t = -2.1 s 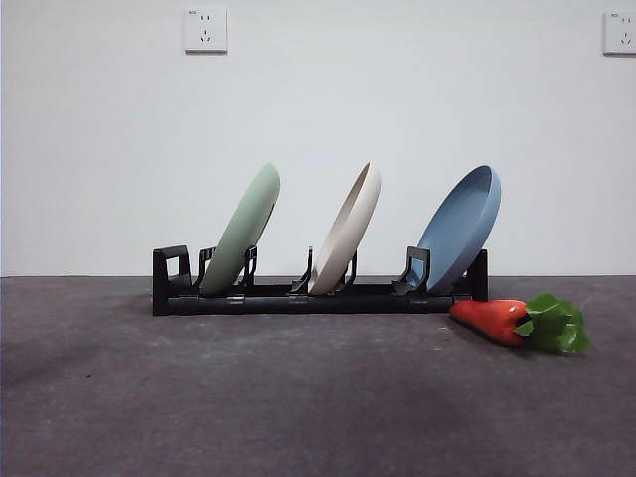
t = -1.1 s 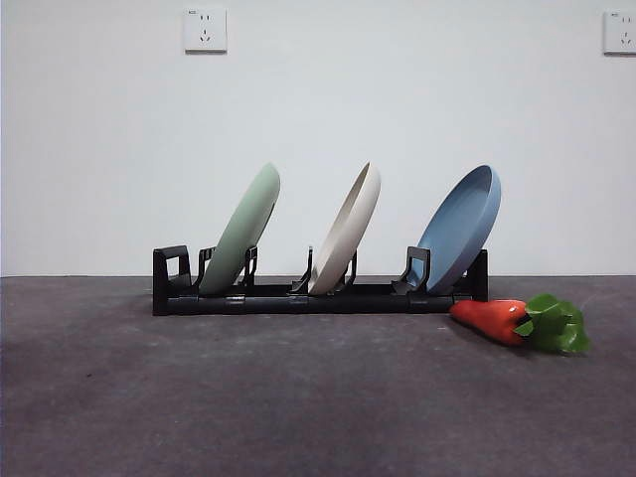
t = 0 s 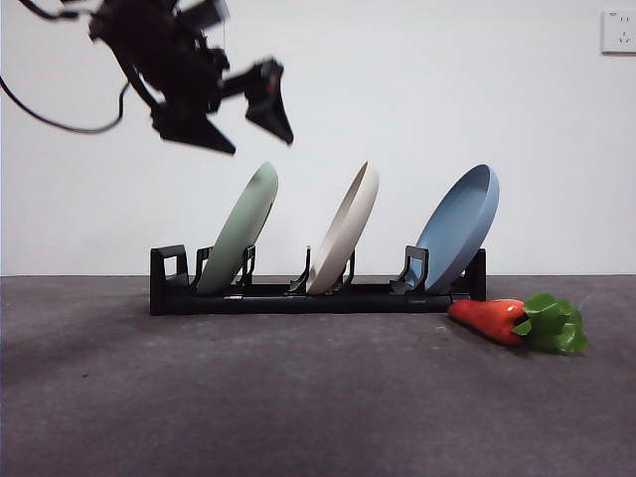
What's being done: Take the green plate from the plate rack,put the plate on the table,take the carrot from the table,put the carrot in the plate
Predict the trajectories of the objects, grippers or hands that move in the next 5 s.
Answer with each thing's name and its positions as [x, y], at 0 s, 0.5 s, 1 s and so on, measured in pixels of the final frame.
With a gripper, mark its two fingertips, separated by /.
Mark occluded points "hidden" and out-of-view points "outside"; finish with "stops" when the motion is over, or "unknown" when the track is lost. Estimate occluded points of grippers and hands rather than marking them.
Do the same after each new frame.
green plate: [240, 230] [240, 228] [238, 196] [236, 148] [245, 173] [297, 322] [303, 354] stops
carrot with green leaves: [520, 323] [520, 323] [520, 323] [520, 323] [520, 323] [520, 323] [520, 323] [520, 323] [521, 317] [490, 281] [336, 272]
left gripper: [235, 152]/[291, 143] [245, 203]/[283, 202] [258, 163]/[265, 166] [260, 110]/[266, 114] [284, 147]/[289, 157] [329, 338]/[344, 361] [336, 380]/[370, 423] outside outside outside outside
right gripper: outside outside outside outside outside outside [573, 61]/[620, 79] [466, 253]/[544, 269] [474, 325]/[544, 317] [460, 292]/[498, 284] [298, 273]/[347, 270]

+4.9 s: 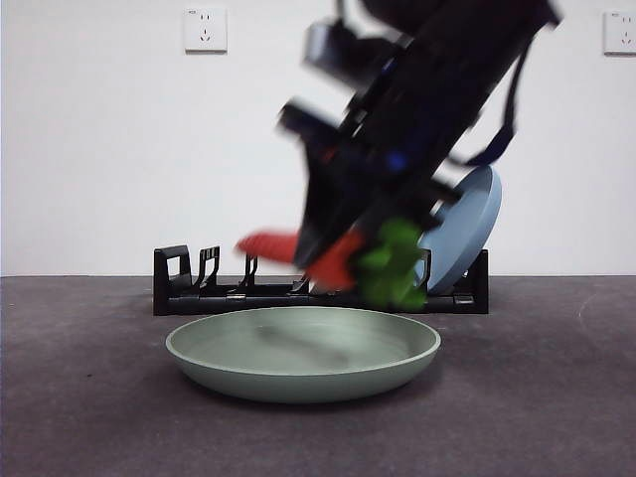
carrot with green leaves: [336, 260] [335, 319] [335, 342] stops
right gripper: [301, 267]/[344, 262] [284, 297]/[360, 297] [367, 188]/[453, 213] [595, 99]/[634, 124] outside outside outside outside outside outside outside

